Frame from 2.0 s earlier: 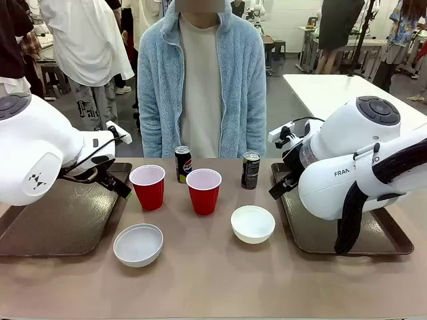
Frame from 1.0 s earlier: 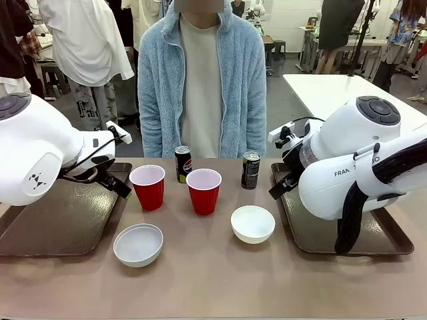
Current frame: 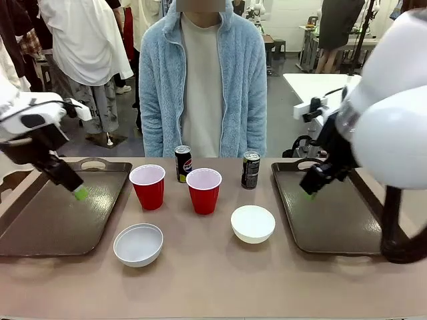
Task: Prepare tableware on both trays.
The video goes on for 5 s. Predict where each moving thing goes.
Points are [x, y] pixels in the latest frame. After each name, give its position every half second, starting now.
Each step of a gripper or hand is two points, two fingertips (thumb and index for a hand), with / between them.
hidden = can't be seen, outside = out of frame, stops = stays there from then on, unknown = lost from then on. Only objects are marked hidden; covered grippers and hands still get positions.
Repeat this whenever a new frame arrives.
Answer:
red plastic cup: [148, 187] [148, 187] [148, 187] [148, 187] [148, 187] [148, 187] [148, 187] [148, 187] [156, 144] [166, 91] [174, 81]
hand on the left: outside outside outside outside outside [158, 161]/[152, 168] [155, 155]/[143, 163] [161, 177]/[138, 195] [169, 144]/[158, 161] [177, 97]/[183, 109] [181, 89]/[190, 99]
robot's left gripper: [82, 197]/[62, 183] [81, 196]/[62, 185] [62, 155]/[66, 170] [14, 140]/[27, 169] outside/[7, 170] [1, 144]/[10, 172] stops
robot's right gripper: [339, 180]/[309, 197] [342, 185]/[312, 199] [366, 175]/[352, 157] [410, 184]/[404, 154] outside outside/[426, 166] outside/[426, 166] outside/[426, 166] outside/[426, 166] [398, 173]/[365, 154] [323, 184]/[286, 176]

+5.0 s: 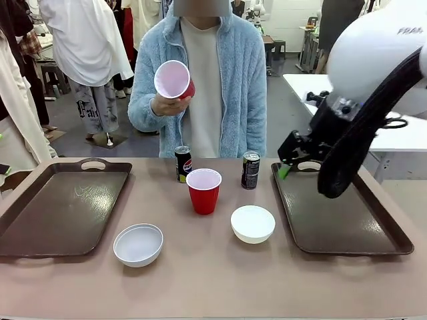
red plastic cup: [174, 81] [118, 130] [59, 165] stops
white bowl: [253, 224] [253, 224] [253, 224] [253, 224] [253, 224] [252, 222] [254, 209] [277, 185] [317, 169] [347, 163] [350, 166]
hand on the left: [181, 89]/[190, 99] [124, 130]/[108, 145] [77, 165]/[53, 167] [70, 147]/[58, 145] outside outside outside outside outside outside outside
robot's right gripper: [323, 184]/[286, 176] [321, 183]/[285, 175] [291, 202]/[257, 202] [288, 210]/[255, 208] [281, 219]/[257, 218] [272, 219]/[266, 219] [271, 217]/[271, 217] [296, 175]/[295, 175] [353, 163]/[352, 163] [378, 158]/[377, 158] [371, 169]/[371, 169]

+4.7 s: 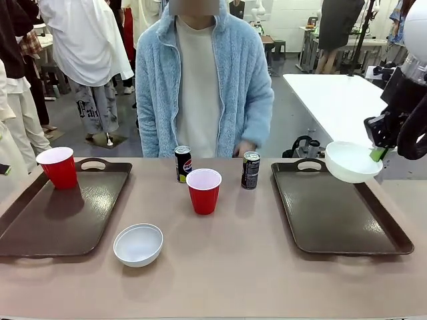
black Pepsi can: [250, 170] [250, 170] [250, 170] [280, 169] [303, 167] stops
white bowl: [354, 161] [347, 169] [341, 176] [380, 206] [406, 226] [377, 210] [345, 202] [338, 206] [339, 209] stops
hand on the right: [235, 155]/[240, 161] [238, 161]/[249, 168] [241, 167]/[258, 175] [270, 167]/[289, 171] [294, 163]/[314, 164] [298, 149]/[316, 147] outside outside outside outside outside
robot's right gripper: [375, 159]/[374, 159] [368, 174]/[367, 175] [360, 174]/[360, 174] [363, 188]/[362, 188] outside [400, 200]/[399, 200] [361, 199]/[360, 199] [357, 200]/[350, 201] [361, 196]/[346, 199] [387, 178]/[355, 179] [391, 176]/[359, 177]

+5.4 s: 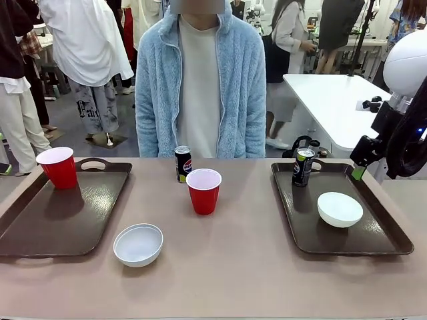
black Pepsi can: [183, 165] [183, 165] [183, 165] [183, 165] [183, 165] [146, 159] [103, 159] [91, 172] stops
hand on the left: outside [157, 156]/[152, 164] [162, 153]/[161, 163] [174, 156]/[178, 168] [181, 157]/[187, 171] [152, 156]/[145, 167] [116, 160]/[96, 165] [108, 159]/[95, 159] [114, 146]/[109, 148] outside outside
robot's left gripper: [0, 142]/[10, 170] [21, 141]/[15, 163] [64, 140]/[38, 146] [109, 155]/[81, 154] [131, 164]/[104, 161] [128, 161]/[102, 158] [94, 203]/[68, 195] [95, 202]/[69, 194] [106, 190]/[81, 183] [136, 195]/[114, 183] [151, 209]/[131, 194]
robot's right gripper: [389, 177]/[357, 177] [390, 180]/[367, 170] outside outside outside stops

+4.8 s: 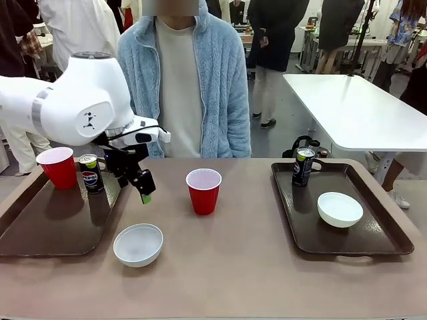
red plastic cup: [204, 191] [204, 191] [204, 191] [204, 191] [204, 191] [204, 191] [204, 191] [204, 191] [203, 178] [202, 146] [211, 115]
greyish-white bowl: [138, 245] [138, 245] [138, 245] [138, 245] [141, 243] [144, 241] [131, 235] [107, 226] [88, 222] [75, 225] [73, 228]
hand on the right: outside outside outside outside outside [242, 162]/[248, 169] [233, 164]/[244, 176] [219, 167]/[237, 187] [209, 160]/[226, 185] [205, 139]/[209, 163] [209, 118]/[210, 136]
robot's left gripper: [147, 202]/[127, 187] [147, 220]/[130, 204] [147, 219]/[131, 203] [145, 238]/[131, 218] [143, 235]/[140, 231] [141, 234]/[140, 233] [132, 232]/[131, 231] [101, 227]/[100, 226] [77, 221]/[75, 220] [58, 226]/[56, 226] [63, 232]/[57, 233]

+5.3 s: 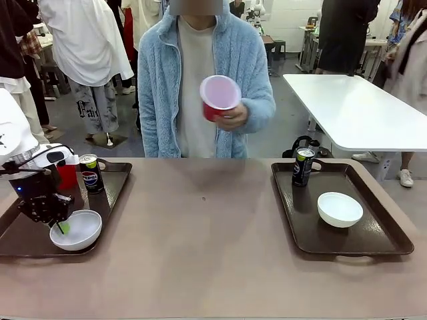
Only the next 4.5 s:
red plastic cup: [220, 98] [278, 132] [336, 166] [348, 174] stops
hand on the right: [213, 107]/[217, 118] [265, 135]/[278, 141] [316, 164]/[339, 163] outside outside outside outside outside outside outside
robot's left gripper: [75, 228]/[48, 229] [62, 225]/[41, 223] [39, 204]/[6, 201] [38, 207]/[4, 203] [47, 202]/[15, 201] [40, 152]/[32, 174] outside outside stops

